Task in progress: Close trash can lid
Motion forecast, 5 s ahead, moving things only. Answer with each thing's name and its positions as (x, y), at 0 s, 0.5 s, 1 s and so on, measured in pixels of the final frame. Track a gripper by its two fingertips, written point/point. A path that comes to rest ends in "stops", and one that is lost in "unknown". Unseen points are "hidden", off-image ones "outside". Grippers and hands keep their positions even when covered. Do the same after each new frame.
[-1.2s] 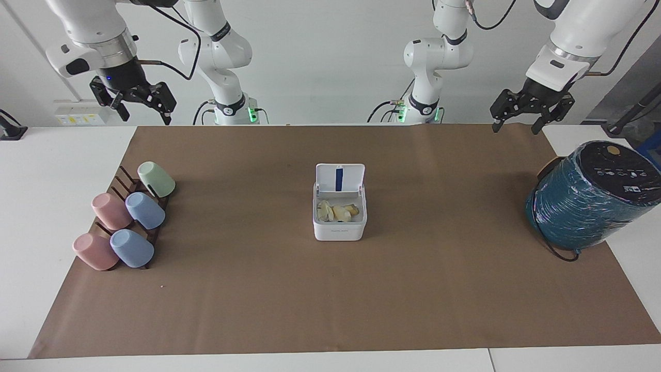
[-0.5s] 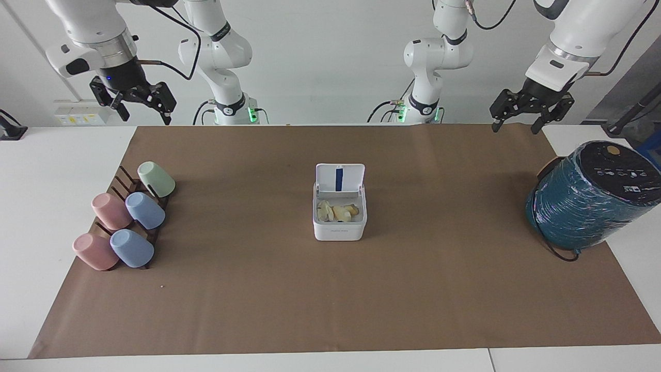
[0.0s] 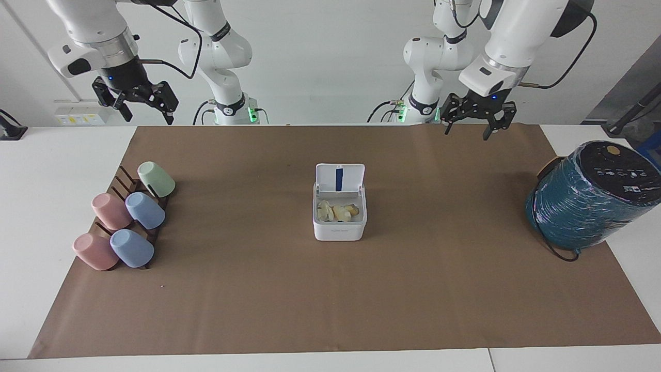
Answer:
white trash can lid: (340, 178) (340, 178) (340, 178) (340, 178) (340, 178) (340, 180) (340, 183) (340, 189) (339, 199) stops
robot's left gripper: (440, 133)/(476, 138) (392, 131)/(425, 137) (365, 139)/(386, 143) (351, 156)/(357, 157) (348, 159)/(348, 160) (343, 168)/(343, 168) (343, 178)/(343, 178) (344, 191)/(344, 192) (338, 207)/(339, 207) (336, 210)/(337, 210) (344, 199)/(347, 199)

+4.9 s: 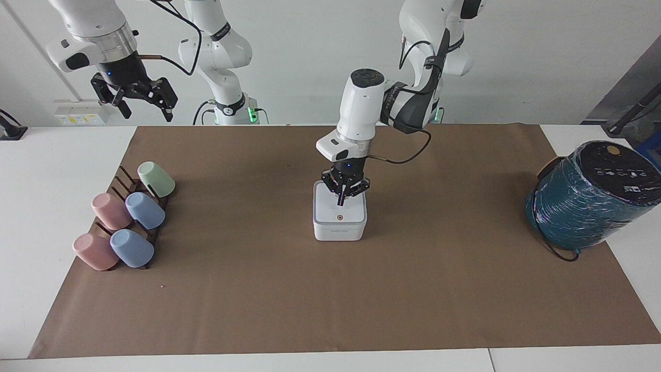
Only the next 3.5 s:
robot's left gripper: (340, 204)/(342, 204) (365, 192)/(375, 193) (422, 173)/(457, 176) (472, 162)/(508, 163) (504, 155)/(540, 155) (523, 135)/(562, 136) (519, 135)/(556, 136) (518, 136)/(554, 136)

